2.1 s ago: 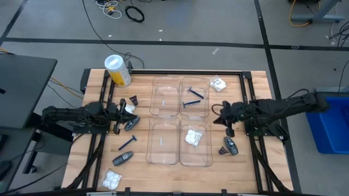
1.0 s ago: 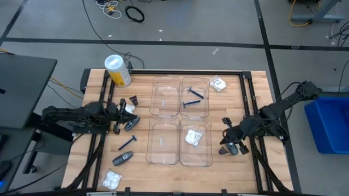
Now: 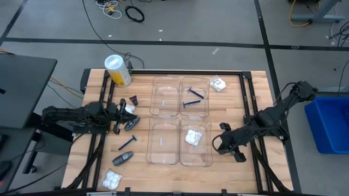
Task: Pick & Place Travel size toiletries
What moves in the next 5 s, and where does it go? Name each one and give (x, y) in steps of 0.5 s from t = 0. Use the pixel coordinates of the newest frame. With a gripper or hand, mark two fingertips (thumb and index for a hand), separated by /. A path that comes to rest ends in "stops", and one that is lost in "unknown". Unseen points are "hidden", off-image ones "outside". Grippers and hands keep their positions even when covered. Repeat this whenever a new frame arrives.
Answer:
robot's right gripper: (219, 150)/(218, 150) (224, 143)/(224, 142) (225, 146)/(225, 143) (225, 152)/(226, 142) (225, 153)/(226, 144) (225, 150)/(226, 146) (224, 150)/(224, 148) (224, 150)/(225, 148) (225, 150)/(225, 149) (226, 150)/(226, 150) (229, 149)/(229, 149)

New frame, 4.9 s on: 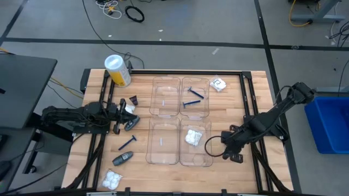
dark toiletry tube: (226, 155) (225, 150) (213, 144) (206, 139) (193, 131) (183, 122) (175, 122) (172, 124) (170, 127) (170, 131) (170, 131)
robot's right gripper: (228, 150)/(228, 150) (229, 145)/(229, 145) (218, 139)/(218, 138) (213, 135)/(213, 135) (200, 128)/(200, 127) (188, 118)/(188, 118) (180, 118)/(180, 118) (179, 120)/(179, 120) (174, 124)/(174, 124) (172, 129)/(172, 128) (172, 129)/(172, 129)

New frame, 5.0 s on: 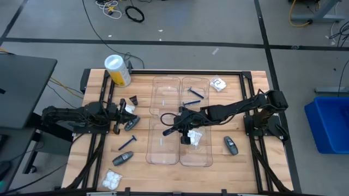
dark toiletry tube: (170, 131) (166, 135) (162, 140) stops
robot's right gripper: (172, 129)/(172, 129) (172, 131)/(172, 128) (174, 132)/(173, 128) (177, 126)/(176, 124) (184, 125)/(184, 124) (195, 128)/(195, 128) (210, 137)/(210, 136) (225, 148)/(225, 148) (235, 155)/(235, 155) (237, 156)/(237, 156) (239, 150)/(237, 150)

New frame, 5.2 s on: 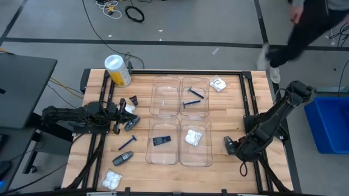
gray toiletry bottle: (231, 145) (231, 145) (231, 145) (232, 145) (233, 144) (234, 141) (231, 139) (225, 138) (219, 136) (212, 130) (208, 123)
robot's right gripper: (240, 148)/(235, 149) (238, 145)/(229, 148) (237, 145)/(227, 148) (237, 147)/(230, 149) (239, 145)/(232, 147) (241, 144)/(234, 146) (239, 141)/(231, 141) (231, 141)/(224, 138) (221, 140)/(216, 133) (213, 135)/(210, 127) (207, 128)/(206, 120)

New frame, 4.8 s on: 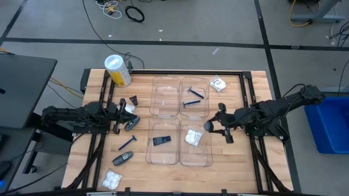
gray toiletry bottle: (209, 126) (207, 119) (196, 100) (183, 85) (170, 86) (167, 89) (167, 93) (167, 97) (168, 101) stops
robot's right gripper: (209, 131)/(207, 122) (206, 124)/(206, 115) (195, 105)/(197, 97) (181, 90)/(184, 83) (169, 89)/(172, 83) (166, 93)/(169, 86) (165, 98)/(168, 92) (165, 100)/(169, 93) (166, 101)/(170, 93) (166, 94)/(168, 89) (168, 85)/(169, 83)

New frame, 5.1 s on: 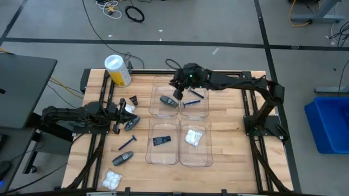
human hand: outside outside outside outside outside (236, 195)/(273, 192) (231, 194)/(269, 189) (227, 192)/(262, 185) (226, 191)/(257, 183) stops
robot's right gripper: (170, 83)/(171, 81) (188, 73)/(189, 72) (209, 70)/(210, 69) (227, 70)/(228, 69) (226, 74)/(227, 74) (220, 75)/(224, 73) (215, 75)/(222, 73) (214, 77)/(221, 75) (213, 77)/(220, 76) stops

